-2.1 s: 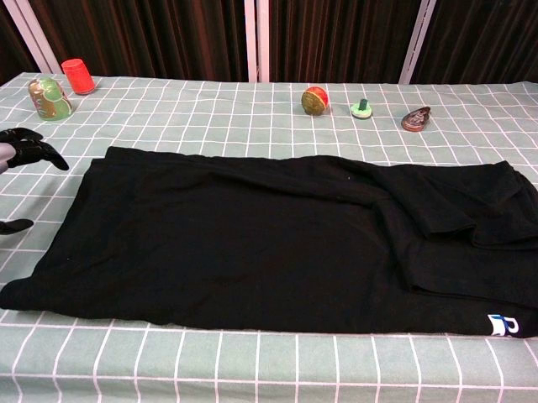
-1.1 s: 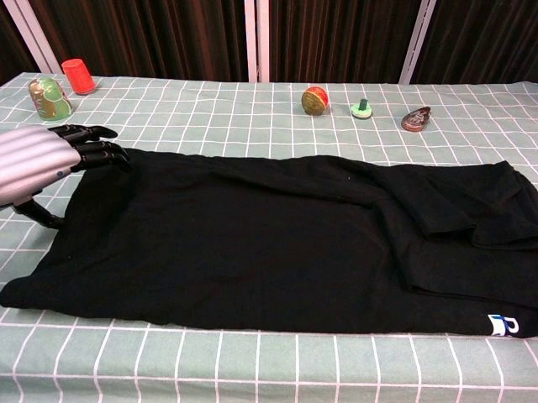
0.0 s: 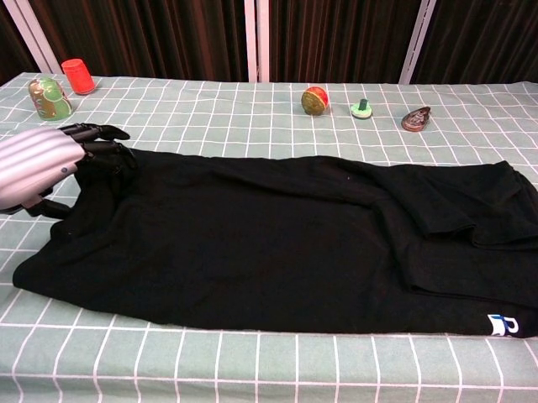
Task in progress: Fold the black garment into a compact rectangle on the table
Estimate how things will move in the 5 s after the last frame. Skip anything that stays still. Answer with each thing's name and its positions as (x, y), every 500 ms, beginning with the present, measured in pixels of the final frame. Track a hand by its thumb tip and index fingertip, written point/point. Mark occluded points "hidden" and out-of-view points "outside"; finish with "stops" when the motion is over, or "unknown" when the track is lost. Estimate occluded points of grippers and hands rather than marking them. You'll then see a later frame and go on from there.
black garment: (294, 242) (214, 231) (182, 221) (226, 220) (280, 228) (292, 226) (298, 222) (298, 222) (298, 223) (298, 225) (302, 226)
left robot hand: (91, 214)/(122, 181) outside outside (153, 139)/(195, 118) (314, 157)/(346, 132) (381, 165)/(392, 122) (406, 173)/(401, 107) (319, 221)/(347, 162) (356, 265)/(386, 194) (302, 237)/(337, 168) (155, 217)/(196, 155)

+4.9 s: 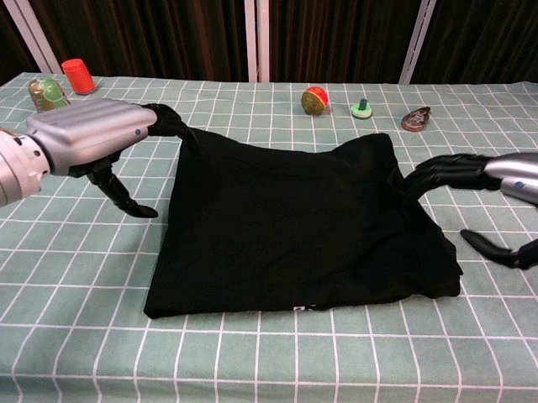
black garment: (298, 225) (315, 230) (316, 230) (316, 230) (321, 231) (315, 228) (220, 214) (172, 200) (228, 201) (247, 201) (252, 208)
left robot hand: (157, 214)/(198, 152) (147, 228)/(190, 167) (144, 228)/(187, 175) (189, 247)/(234, 177) (215, 252)/(254, 195) (214, 235)/(235, 206) (113, 197)/(145, 166) (80, 155)/(119, 126) (194, 163)/(232, 140) (259, 178)/(289, 166) (276, 176)/(317, 118)
right robot hand: (461, 232)/(401, 201) (484, 301)/(427, 264) (536, 213)/(474, 168) outside outside outside outside outside outside outside outside

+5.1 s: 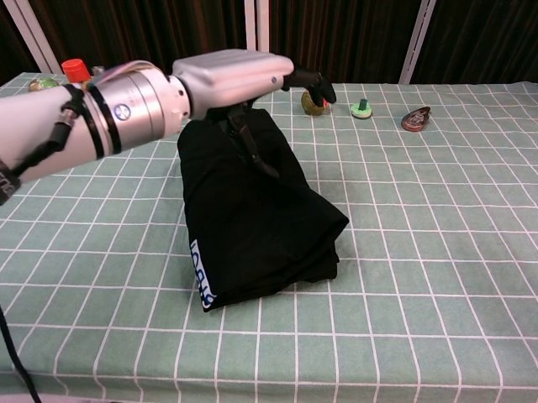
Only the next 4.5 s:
black garment: (252, 210) (252, 210) (252, 210) (267, 225) (267, 226) (268, 229) (267, 232) (264, 231) stops
left robot hand: (278, 175)/(322, 106) (113, 160)/(145, 80) (63, 182)/(96, 99) (100, 165)/(135, 81) (196, 181)/(241, 117) (238, 178)/(262, 156) (230, 163)/(244, 150) (209, 171)/(224, 159) (207, 168)/(220, 157) outside
right robot hand: outside (493, 162)/(430, 138) (329, 243)/(282, 225) (354, 299)/(301, 277) outside outside outside outside outside outside

